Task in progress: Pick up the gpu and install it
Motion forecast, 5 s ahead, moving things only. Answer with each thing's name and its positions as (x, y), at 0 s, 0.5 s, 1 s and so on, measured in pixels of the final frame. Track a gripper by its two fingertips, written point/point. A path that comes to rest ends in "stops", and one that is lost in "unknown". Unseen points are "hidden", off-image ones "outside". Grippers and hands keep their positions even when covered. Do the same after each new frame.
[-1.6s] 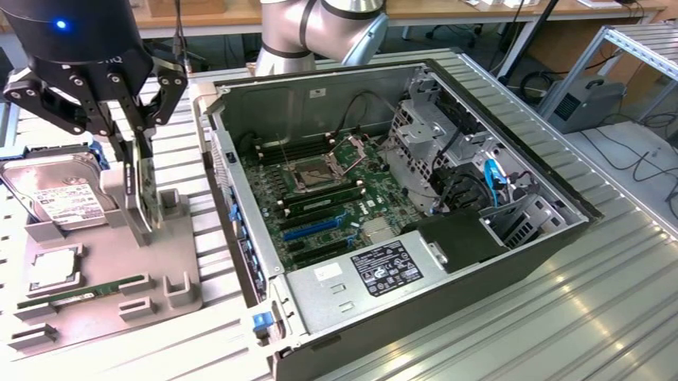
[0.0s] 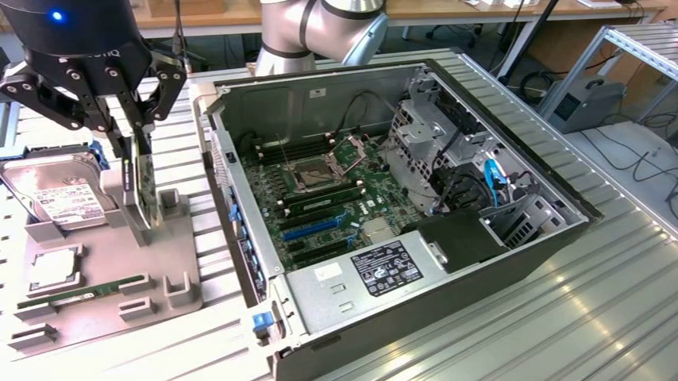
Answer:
green graphics card: (139, 181) (138, 180) (138, 179) (138, 178) (137, 177) (137, 175) (136, 174) (136, 173) (133, 168) (132, 164) (131, 162)
gripper: (144, 148)/(126, 151) (144, 147)/(125, 150) (144, 146)/(125, 149) (143, 145)/(125, 148) (143, 144)/(124, 147) (143, 143)/(124, 146) (142, 143)/(124, 145) (142, 140)/(123, 143) (139, 133)/(119, 135) (137, 129)/(118, 131) (137, 127)/(117, 130)

